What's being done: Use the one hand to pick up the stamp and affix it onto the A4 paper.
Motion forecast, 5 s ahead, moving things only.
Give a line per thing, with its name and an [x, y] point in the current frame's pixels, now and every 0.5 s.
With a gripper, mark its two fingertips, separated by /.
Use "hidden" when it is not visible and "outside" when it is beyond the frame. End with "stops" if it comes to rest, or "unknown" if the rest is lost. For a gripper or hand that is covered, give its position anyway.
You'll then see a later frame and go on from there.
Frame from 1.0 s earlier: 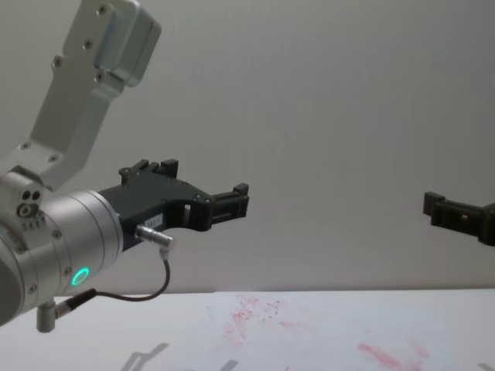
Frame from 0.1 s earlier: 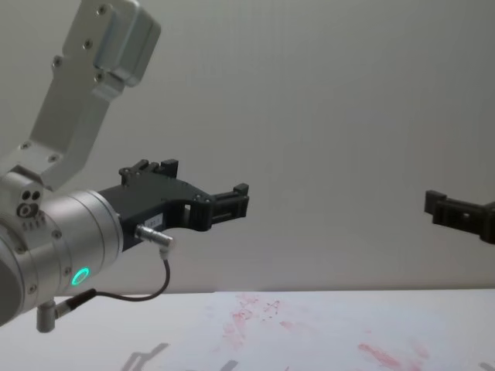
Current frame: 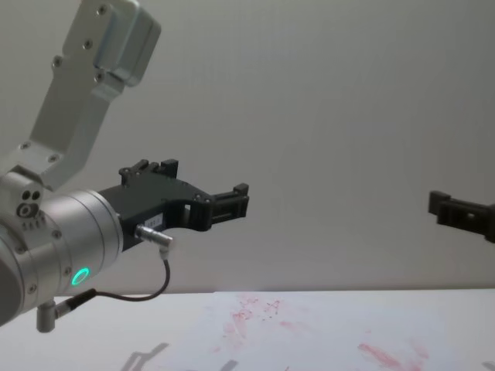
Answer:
right gripper: [435, 202]/[493, 183] [473, 226]/[493, 209] outside outside outside outside outside outside outside outside [404, 340]/[428, 332]

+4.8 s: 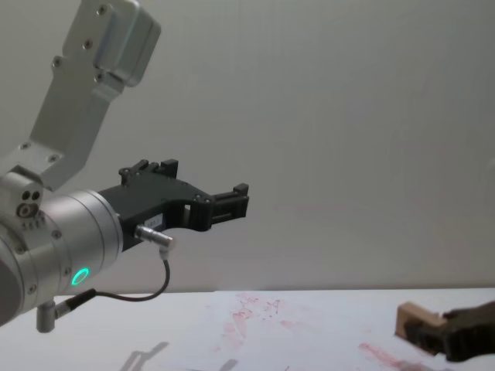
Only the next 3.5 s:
wooden stamp: [421, 328] [406, 354] [392, 358] [406, 314] [465, 317] hidden hidden hidden
white A4 paper with red marks: [317, 338] [313, 341] [307, 336] [305, 331] [306, 334] stops
right gripper: [410, 330]/[434, 322] [395, 356]/[419, 349] [381, 361]/[405, 354] [395, 316]/[419, 309] [456, 321]/[470, 313] outside outside outside

